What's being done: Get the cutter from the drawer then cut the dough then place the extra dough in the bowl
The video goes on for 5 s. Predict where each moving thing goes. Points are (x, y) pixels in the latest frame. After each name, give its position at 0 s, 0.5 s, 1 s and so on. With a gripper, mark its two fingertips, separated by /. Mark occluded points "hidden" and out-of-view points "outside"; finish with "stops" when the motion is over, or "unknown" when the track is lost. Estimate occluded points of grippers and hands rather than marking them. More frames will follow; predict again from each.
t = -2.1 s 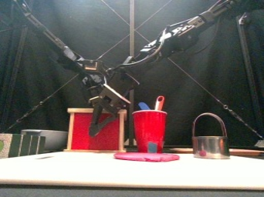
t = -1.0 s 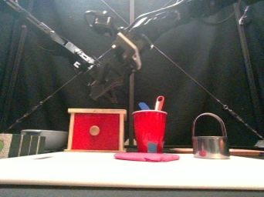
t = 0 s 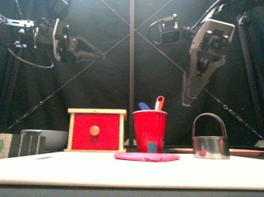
round metal cutter with handle: (211, 142) (211, 142) (203, 138) (168, 122) (147, 130) (147, 133) (146, 137) stops
left gripper: (104, 56)/(103, 58) (99, 64)/(98, 67) (95, 71)/(94, 74) (89, 81)/(88, 84) (83, 89)/(82, 92) (82, 92)/(80, 95) (81, 94)/(79, 96) (81, 95)/(79, 98) (94, 84)/(92, 87) (115, 72)/(112, 80) (127, 71)/(124, 83)
right gripper: (188, 107)/(183, 105) (211, 116)/(201, 118) (199, 124)/(194, 123) (165, 108)/(162, 107) (145, 113)/(143, 111) (144, 117)/(142, 115) (143, 120)/(141, 118) (139, 122)/(140, 116) (146, 69)/(141, 74) (155, 65)/(149, 78) (163, 90)/(154, 101)

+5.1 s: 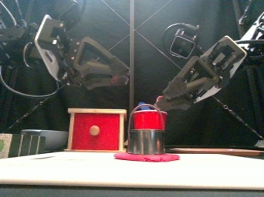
round metal cutter with handle: (146, 137) (146, 137) (147, 134) (144, 137) (142, 137) (142, 137) (142, 137) (141, 138) (141, 139) stops
left gripper: (129, 70)/(127, 83) (133, 104)/(130, 113) (137, 113)/(133, 119) (135, 111)/(131, 117) (135, 113)/(131, 118) (134, 117)/(130, 122) (133, 119)/(130, 124) (133, 120)/(130, 125) (133, 123)/(130, 127) (133, 126)/(130, 129) (133, 129)/(130, 131)
right gripper: (164, 95)/(156, 106) (159, 105)/(152, 118) (157, 121)/(153, 123) (154, 126)/(150, 123) (153, 127)/(149, 124) (152, 126)/(148, 124) (153, 127)/(148, 124) (152, 130)/(147, 127) (150, 131)/(145, 129) stops

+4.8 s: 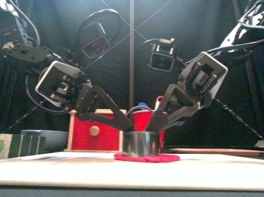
left gripper: (133, 128)/(130, 130) (133, 130)/(130, 133) (134, 132)/(130, 134) (134, 133)/(131, 135) (134, 133)/(131, 135) (134, 133)/(131, 136) (134, 134)/(131, 136) (134, 134)/(131, 136) (134, 132)/(130, 134) (134, 132)/(137, 133) (113, 134)/(120, 130)
right gripper: (151, 132)/(146, 130) (150, 133)/(145, 131) (151, 135)/(146, 133) (150, 135)/(145, 133) (149, 136)/(144, 134) (149, 136)/(144, 135) (148, 137)/(144, 135) (148, 137)/(144, 135) (149, 135)/(144, 133) (151, 134)/(146, 132) (154, 132)/(150, 129)

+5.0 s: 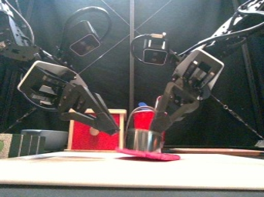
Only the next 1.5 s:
left gripper: (113, 134)/(120, 130) (114, 138)/(119, 134) (119, 143)/(122, 139) (121, 150)/(123, 146)
right gripper: (154, 132)/(150, 129) (146, 113)/(141, 112) (143, 104)/(137, 105) (139, 108)/(137, 111)

